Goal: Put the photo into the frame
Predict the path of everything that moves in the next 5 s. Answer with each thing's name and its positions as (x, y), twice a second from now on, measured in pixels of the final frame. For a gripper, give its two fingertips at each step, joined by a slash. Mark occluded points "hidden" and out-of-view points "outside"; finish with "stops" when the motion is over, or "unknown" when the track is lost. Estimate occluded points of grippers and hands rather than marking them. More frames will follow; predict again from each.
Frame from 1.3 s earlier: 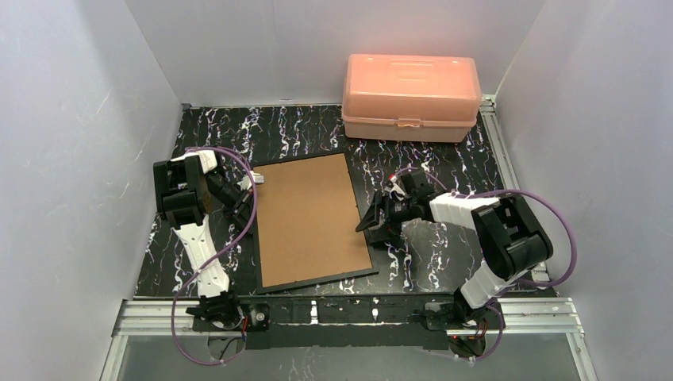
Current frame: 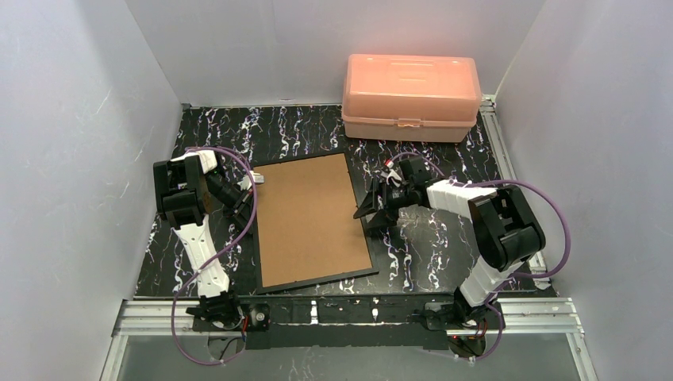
right gripper: (353, 218)/(367, 229) (351, 223)/(365, 234) (350, 228)/(363, 238) (349, 233)/(362, 242) (352, 239)/(365, 249) (354, 239)/(368, 249) (359, 231)/(372, 243) (361, 237)/(374, 247) stops

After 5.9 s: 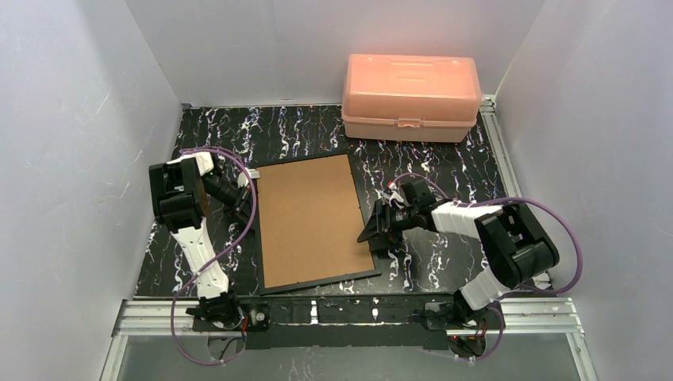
left gripper: (254, 226)/(247, 231) (254, 226)/(247, 231) (254, 226)/(247, 231) (254, 226)/(247, 231) (255, 225)/(248, 229) (250, 224)/(242, 228) (250, 215)/(242, 219) (249, 216)/(242, 220) (248, 205)/(241, 210) (251, 212)/(244, 217) (252, 216)/(245, 221)
right gripper: (356, 241)/(371, 249) (354, 243)/(368, 251) (358, 238)/(372, 247) (357, 242)/(372, 249) (351, 240)/(368, 246) (351, 212)/(371, 214) (352, 211)/(372, 215) (350, 225)/(371, 230) (346, 233)/(367, 237) (344, 220)/(367, 223) (343, 214)/(366, 217)

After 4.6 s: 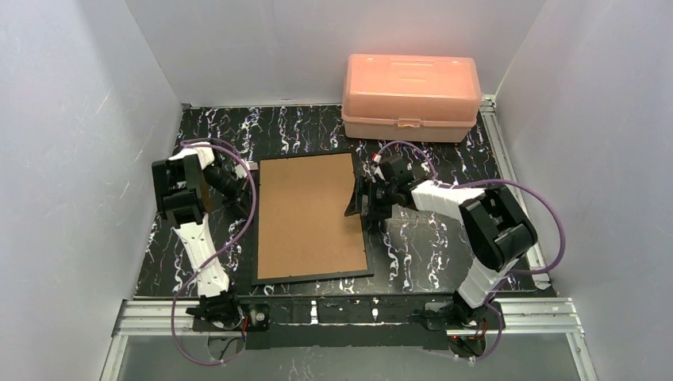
black picture frame with brown backing: (310, 216) (310, 216) (306, 215) (293, 214) (288, 214) (291, 212) (300, 209) (306, 206) stops
left gripper: (252, 214)/(245, 219) (252, 217)/(244, 222) (254, 222)/(245, 228) (254, 224)/(245, 228) (241, 220)/(232, 222) (234, 216)/(226, 220) (231, 179)/(222, 182) (229, 158)/(221, 161) (233, 165)/(224, 169) (236, 172)/(227, 177) (236, 170)/(227, 174)
right gripper: (344, 216)/(367, 219) (343, 213)/(366, 216) (338, 208)/(361, 209) (325, 194)/(346, 192) (332, 206)/(353, 206) (349, 231)/(371, 238) (353, 229)/(376, 241) (357, 226)/(379, 241) (360, 217)/(381, 234) (362, 209)/(382, 227) (363, 207)/(383, 225)

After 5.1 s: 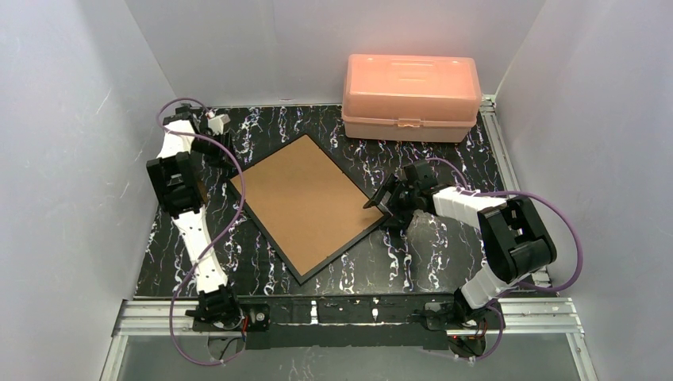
black picture frame with brown backing: (306, 203) (315, 209) (317, 212) stops
left gripper: (236, 168)/(227, 173) (241, 192)/(232, 197) (242, 196)/(234, 201) (243, 200)/(235, 206) stops
right gripper: (363, 207)/(383, 225) (366, 207)/(387, 224) (369, 204)/(388, 221) (373, 200)/(390, 217) (373, 200)/(390, 216) (373, 201)/(390, 216) (375, 200)/(391, 215) (375, 199)/(391, 214) (374, 198)/(388, 213) (372, 201)/(386, 215) (368, 201)/(380, 214)

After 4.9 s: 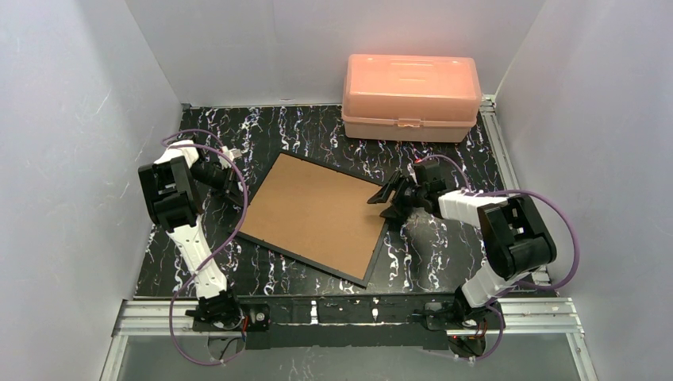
right gripper: (367, 202)/(380, 215) (371, 194)/(386, 206) (373, 204)/(388, 217) (373, 202)/(388, 215) (375, 202)/(388, 215) (376, 202)/(388, 215) (372, 203)/(385, 214) (373, 196)/(387, 207) (367, 222)/(381, 234) (362, 239)/(377, 252) (359, 241)/(374, 252)

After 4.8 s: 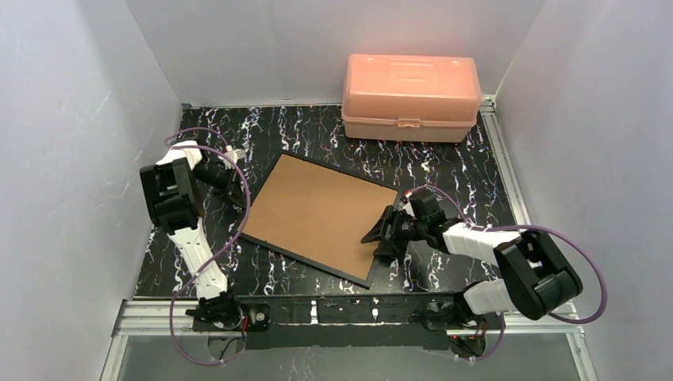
left gripper: (247, 203)/(240, 208) (247, 203)/(240, 208) (245, 211)/(237, 217) (241, 222)/(231, 227) (247, 234)/(237, 239) (249, 231)/(239, 235) (251, 218)/(241, 222) (253, 215)/(244, 219) (257, 217)/(248, 221) (258, 204)/(250, 209) (255, 200)/(246, 206)
right gripper: (361, 242)/(374, 254) (357, 238)/(372, 249) (369, 223)/(394, 231) (377, 179)/(397, 184) (378, 178)/(397, 184) (374, 196)/(396, 204) (373, 224)/(397, 233) (376, 221)/(400, 230) (380, 209)/(403, 218) (365, 218)/(388, 227) (357, 222)/(381, 231)

